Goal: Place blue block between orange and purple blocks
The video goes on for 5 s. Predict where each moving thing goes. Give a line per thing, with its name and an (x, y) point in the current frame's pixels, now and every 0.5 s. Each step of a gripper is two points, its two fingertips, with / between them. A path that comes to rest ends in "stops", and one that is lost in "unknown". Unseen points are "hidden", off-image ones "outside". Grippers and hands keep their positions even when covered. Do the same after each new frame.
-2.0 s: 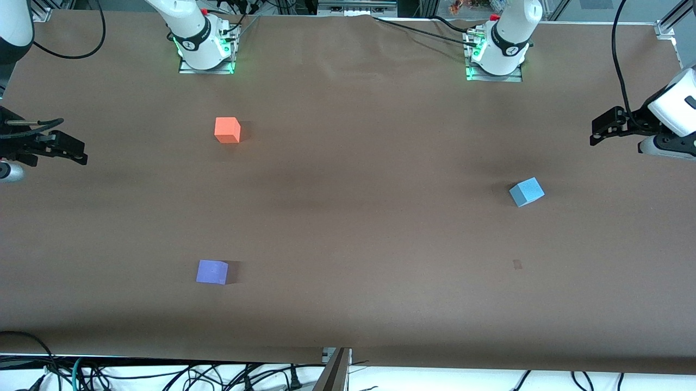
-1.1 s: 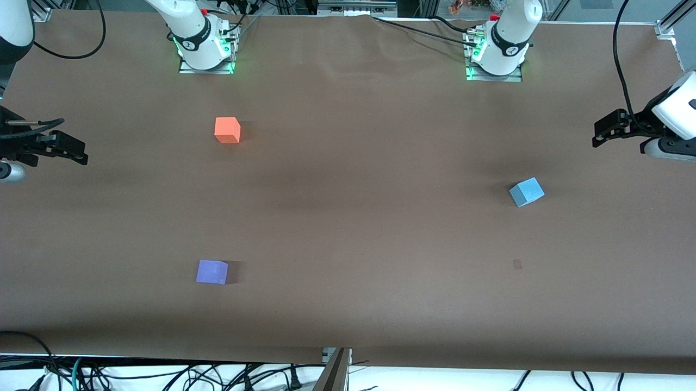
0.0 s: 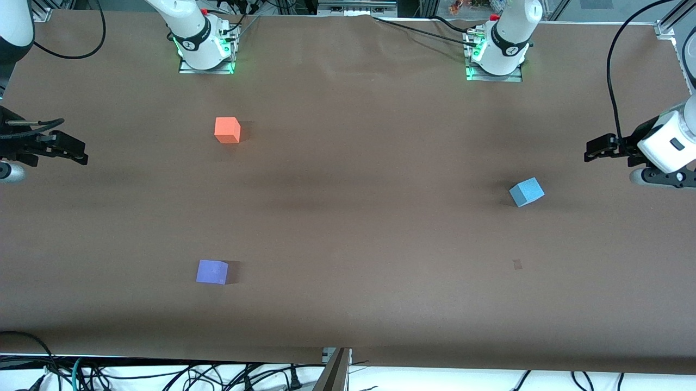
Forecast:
light blue block: (526, 192) (526, 192) (526, 192) (526, 192) (526, 192) (526, 192) (529, 195) (497, 193) hidden hidden hidden
robot's left gripper: (587, 157)/(627, 161) (589, 174)/(624, 170) (558, 199)/(588, 193) (526, 199)/(553, 191) (513, 196)/(538, 188) (516, 195)/(532, 190) (520, 198)/(537, 194) (498, 192)/(519, 191) (411, 183)/(431, 184) (349, 178)/(368, 178) (342, 181)/(359, 182)
robot's right gripper: (39, 162)/(84, 161) (39, 162)/(84, 161) (39, 162)/(84, 161) (39, 162)/(85, 161) (39, 162)/(85, 161) (40, 162)/(85, 161) (41, 163)/(86, 162) (45, 168)/(90, 166) (52, 170)/(96, 168) (67, 178)/(109, 176) (80, 181)/(122, 179)

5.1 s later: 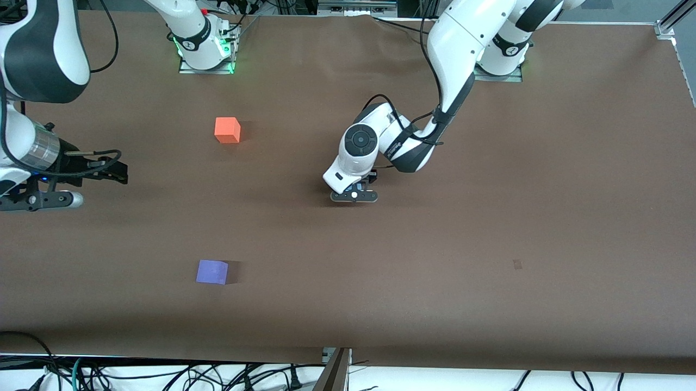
robot's left gripper: (340, 181)/(358, 182) (334, 182)/(362, 182) (357, 162)/(390, 161) (444, 161)/(482, 164) (497, 141)/(540, 147) (553, 148)/(597, 150) (564, 138)/(607, 138) (568, 142)/(611, 143) stops
robot's right gripper: (83, 182)/(124, 180) (112, 193)/(152, 190) (170, 200)/(208, 199) (237, 200)/(272, 200) (297, 197)/(329, 200) (324, 194)/(355, 197) (330, 191)/(359, 193) (336, 185)/(364, 186) (337, 185)/(365, 186) (342, 186)/(359, 187) (325, 194)/(342, 194)

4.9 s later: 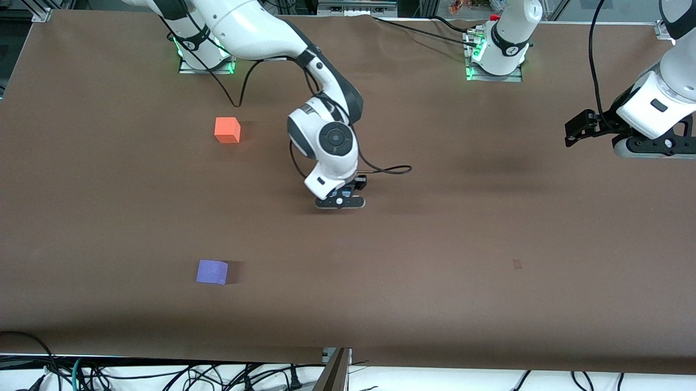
light blue block: hidden (292, 204) (241, 212) (204, 209) (211, 201) (217, 197) stops
robot's right gripper: (331, 191)/(349, 191) (279, 208)/(299, 209) (231, 218)/(251, 220) (182, 212)/(202, 215) (197, 200)/(215, 203) (205, 200)/(222, 202) (210, 200)/(226, 202) (199, 202)/(228, 205) (154, 200)/(188, 202) (116, 194)/(153, 197) (97, 186)/(138, 184)

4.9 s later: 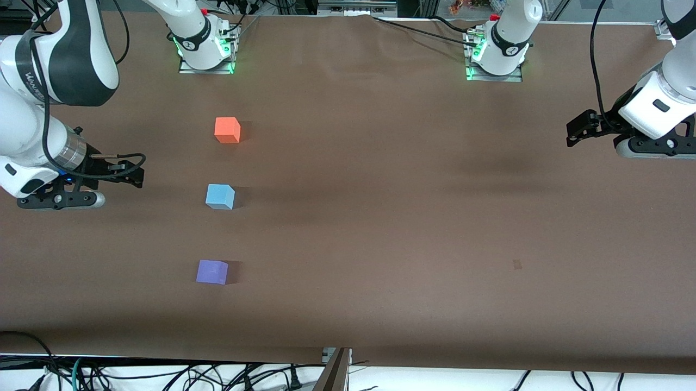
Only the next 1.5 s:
robot's right gripper: (98, 186)/(138, 184) (57, 176)/(101, 176) (50, 146)/(94, 147) (53, 139)/(96, 140)

